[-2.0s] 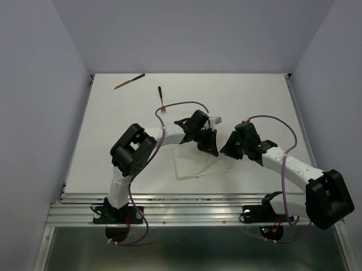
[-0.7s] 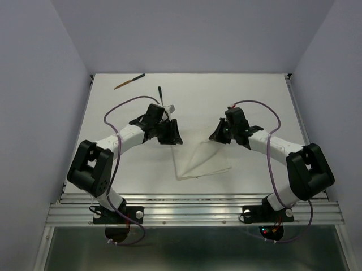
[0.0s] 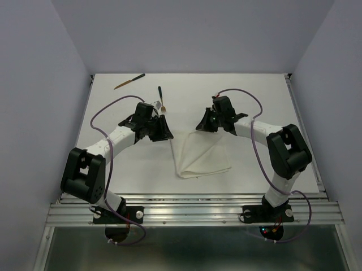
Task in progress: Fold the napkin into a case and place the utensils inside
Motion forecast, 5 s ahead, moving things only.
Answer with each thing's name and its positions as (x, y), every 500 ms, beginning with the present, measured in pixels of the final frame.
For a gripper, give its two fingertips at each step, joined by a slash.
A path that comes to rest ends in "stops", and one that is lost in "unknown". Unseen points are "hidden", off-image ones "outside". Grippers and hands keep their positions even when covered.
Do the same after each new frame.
robot's left gripper: (168, 138)/(173, 137) (169, 139)/(173, 137) (169, 138)/(174, 136) (175, 140)/(175, 140) (181, 161)/(181, 161) (180, 162)/(180, 162) (178, 170)/(178, 170) (178, 173)/(178, 173) (178, 170)/(178, 170) (178, 171)/(178, 171) (181, 171)/(181, 171)
robot's right gripper: (196, 129)/(196, 129) (192, 129)/(192, 129) (190, 131)/(190, 131) (193, 136)/(193, 136) (199, 140)/(199, 140) (200, 141)/(200, 141) (203, 144)/(203, 144) (208, 148)/(208, 148) (216, 156)/(216, 156) (223, 159)/(223, 159) (228, 160)/(228, 160)

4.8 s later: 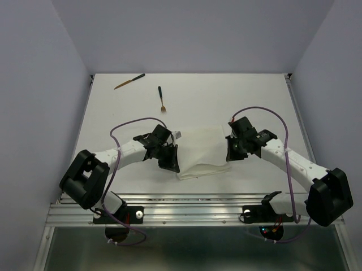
robot's left gripper: (179, 171)/(179, 171) (182, 174)/(182, 174) (182, 174)/(182, 174) (182, 175)/(182, 175) (183, 168)/(183, 168) (181, 163)/(181, 163) (180, 163)/(180, 163) (180, 161)/(180, 161) (180, 162)/(180, 162) (180, 163)/(183, 162) (182, 166)/(184, 165)
robot's right gripper: (226, 160)/(226, 160) (228, 158)/(228, 158) (213, 145)/(213, 145) (200, 134)/(200, 134) (194, 134)/(194, 134) (188, 134)/(188, 134) (185, 136)/(185, 136) (182, 137)/(182, 137) stops

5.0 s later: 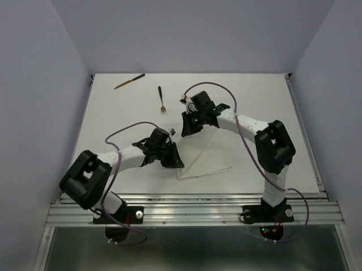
robot's left gripper: (183, 166)/(184, 165) (186, 168)/(186, 168) (186, 171)/(186, 171) (182, 163)/(185, 163) (174, 148)/(177, 147) (177, 142)/(179, 141) (175, 142)/(179, 140) (174, 141)/(178, 139) (177, 138)/(177, 138) (178, 136)/(178, 136) (179, 133)/(179, 133)
robot's right gripper: (181, 136)/(181, 136) (181, 136)/(181, 136) (180, 138)/(182, 137) (182, 128)/(188, 127) (210, 131)/(210, 131) (210, 131)/(210, 131) (210, 131)/(210, 131) (209, 131)/(209, 131) (209, 131)/(209, 131) (212, 130)/(212, 130) (214, 129)/(214, 129)

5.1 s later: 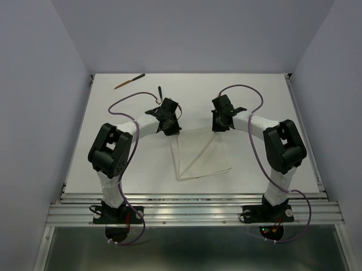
robot's left gripper: (179, 133)/(179, 133) (176, 133)/(180, 132) (184, 132)/(184, 132) (187, 161)/(187, 161) (185, 161)/(185, 161) (182, 170)/(182, 170) (182, 167)/(182, 167) (184, 173)/(184, 173) (174, 150)/(174, 150) (156, 144)/(156, 143) (158, 145)/(159, 144)
robot's right gripper: (215, 130)/(215, 130) (215, 128)/(215, 128) (217, 127)/(218, 127) (215, 130)/(216, 130) (212, 128)/(212, 128) (208, 143)/(208, 143) (203, 142)/(203, 142) (200, 149)/(200, 149) (198, 146)/(198, 146) (189, 163)/(189, 163) (192, 161)/(193, 160)

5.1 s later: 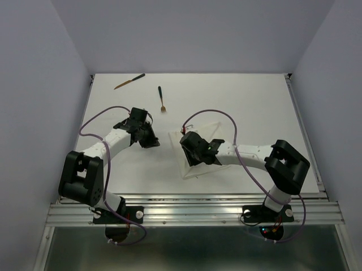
robot's left gripper: (158, 144)/(159, 144) (156, 143)/(157, 143) (158, 143)/(159, 142) (161, 148)/(173, 141) (172, 148)/(183, 142) (175, 147)/(183, 142) (180, 146)/(180, 146) (175, 145)/(175, 145) (173, 142)/(173, 142) stops
robot's right gripper: (189, 160)/(194, 158) (179, 164)/(188, 160) (180, 168)/(185, 165) (186, 167)/(186, 167) (187, 168)/(187, 168) (188, 164)/(188, 164) (190, 165)/(190, 165) (188, 168)/(197, 161) (179, 161)/(188, 154) (177, 169)/(184, 162) (179, 169)/(186, 162)

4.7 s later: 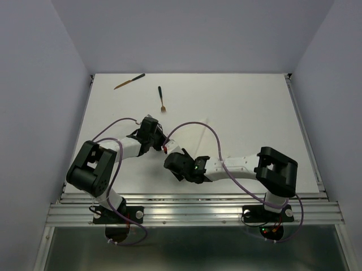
white cloth napkin: (196, 148) (196, 148) (195, 148) (187, 147) (168, 144) (123, 141) (124, 146) (154, 150) (162, 153) (165, 154) (165, 154)
robot's left gripper: (172, 142)/(172, 142) (171, 143)/(171, 143) (171, 143)/(171, 143) (169, 143)/(169, 143) (145, 126)/(145, 126) (97, 115)/(97, 115) (125, 115)/(125, 115) (163, 128)/(163, 128) (175, 131)/(175, 131) (178, 131)/(182, 130) (173, 122)/(188, 119)
robot's right gripper: (178, 169)/(186, 163) (177, 169)/(185, 162) (179, 170)/(184, 166) (181, 167)/(181, 167) (154, 153)/(154, 153) (113, 148)/(113, 148) (142, 143)/(142, 143) (173, 151)/(173, 151) (184, 156)/(184, 156) (188, 160)/(188, 160) (186, 161)/(190, 160)

